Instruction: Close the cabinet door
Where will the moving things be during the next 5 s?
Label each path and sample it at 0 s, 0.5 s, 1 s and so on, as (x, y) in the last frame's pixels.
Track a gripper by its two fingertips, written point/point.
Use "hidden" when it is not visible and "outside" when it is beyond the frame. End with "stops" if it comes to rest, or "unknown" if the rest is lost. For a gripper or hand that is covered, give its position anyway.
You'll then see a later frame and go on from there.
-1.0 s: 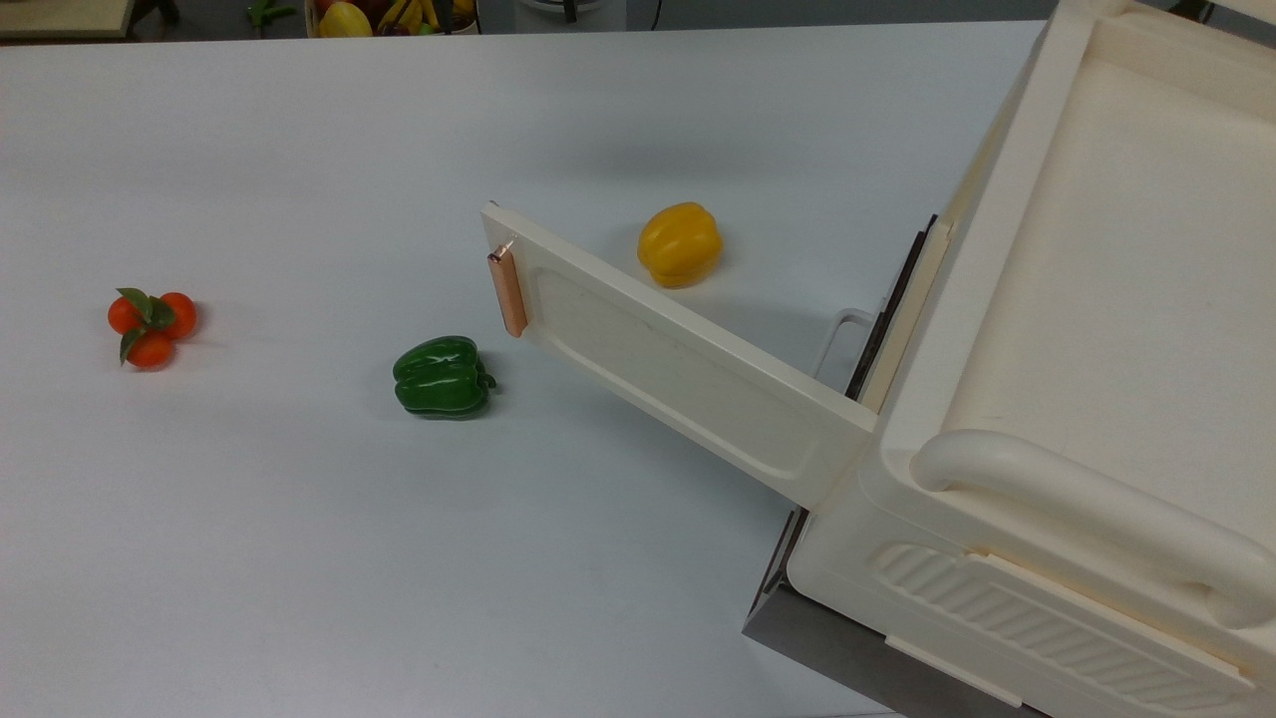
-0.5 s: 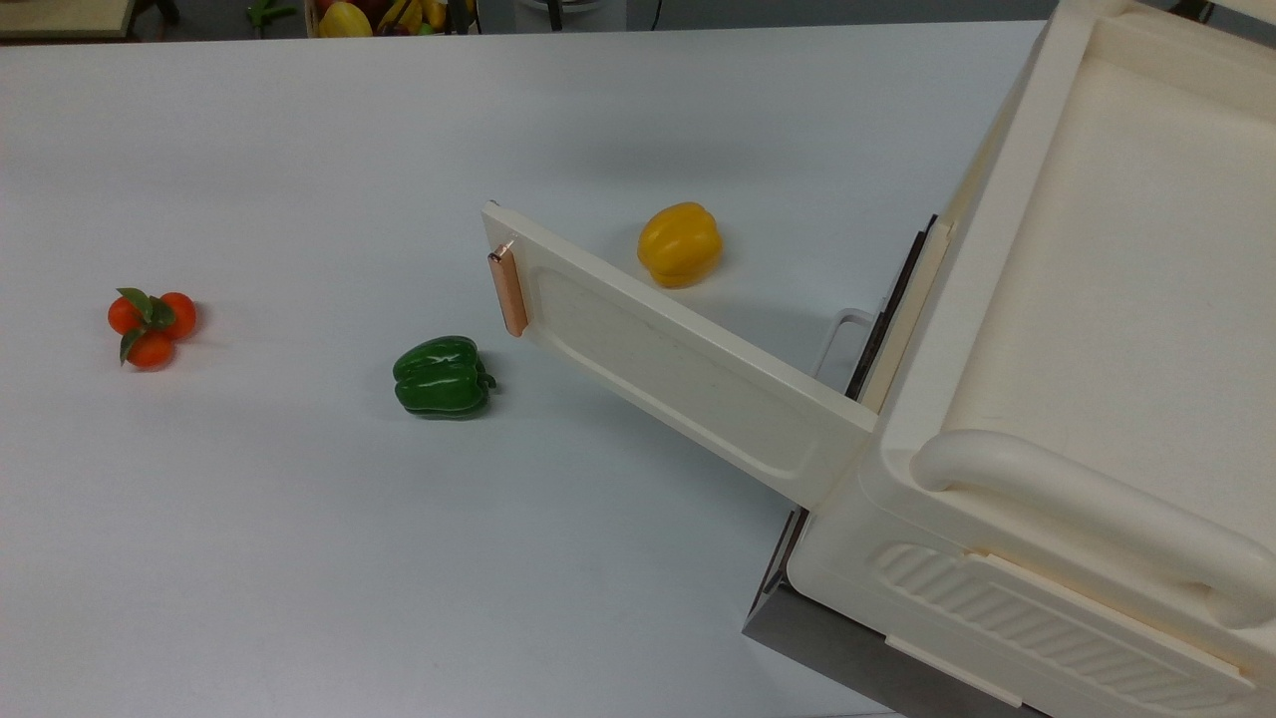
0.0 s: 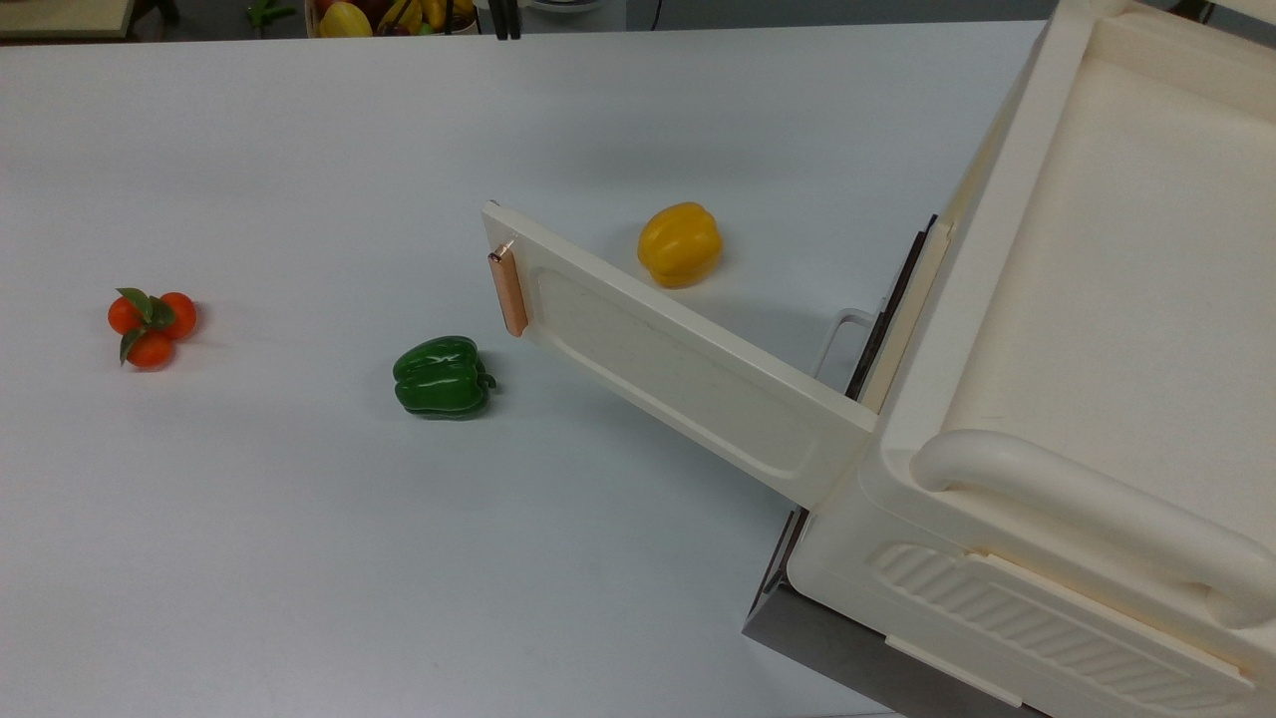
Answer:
cream cabinet door with copper handle: (676, 361) (676, 361) (676, 361) (676, 361) (676, 361) (676, 361) (688, 356) (709, 348) (740, 334) (785, 319) (836, 307)
gripper: (504, 34)/(520, 34) (511, 44)/(512, 43) (464, 82)/(466, 82) (399, 184)/(400, 184) (374, 280)/(375, 280) (377, 334)/(378, 334) (403, 345)/(405, 345) (447, 328)/(449, 328) (532, 297)/(533, 297) (634, 272)/(635, 272) (739, 252)/(740, 252)

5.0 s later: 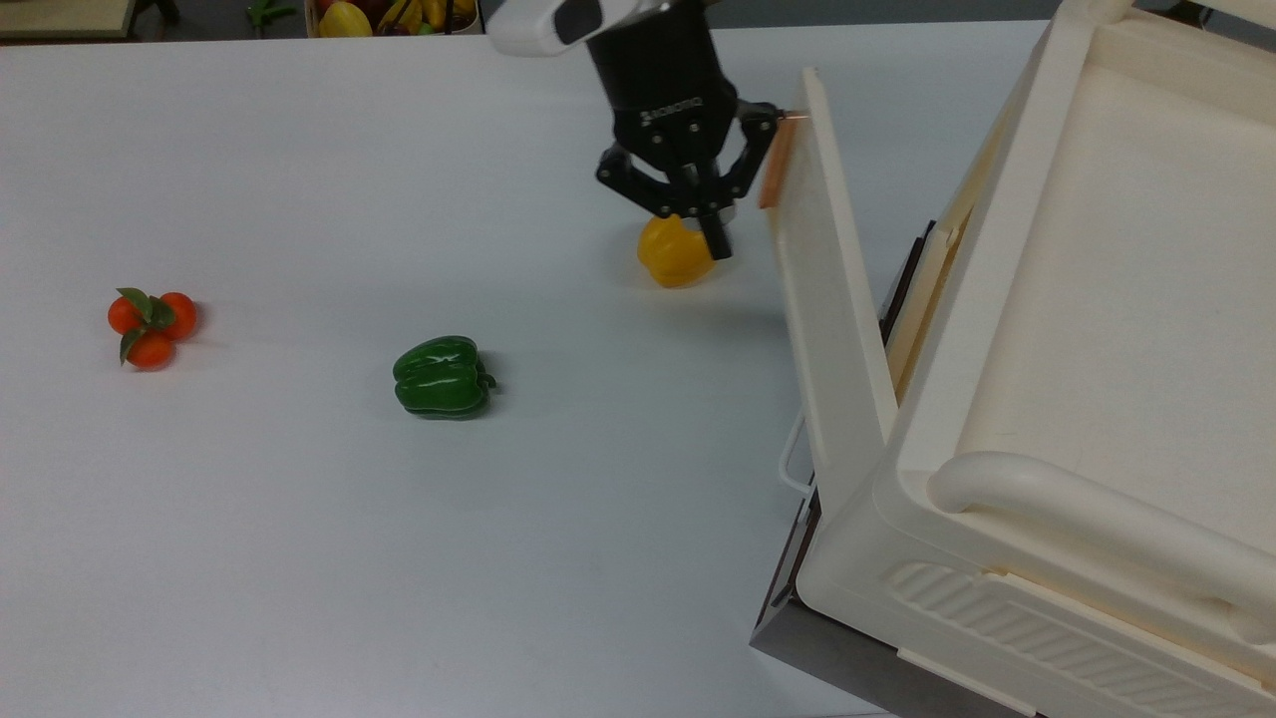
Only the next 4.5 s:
cream cabinet door with copper handle: (831, 307) (878, 305) (910, 313) (920, 318) stops
gripper: (727, 255)/(728, 254) (817, 235)/(818, 235) (879, 239)/(879, 239) (911, 242)/(911, 242) (927, 250)/(928, 249) (895, 240)/(898, 239) (722, 139)/(788, 124) outside outside (443, 12)/(559, 8)

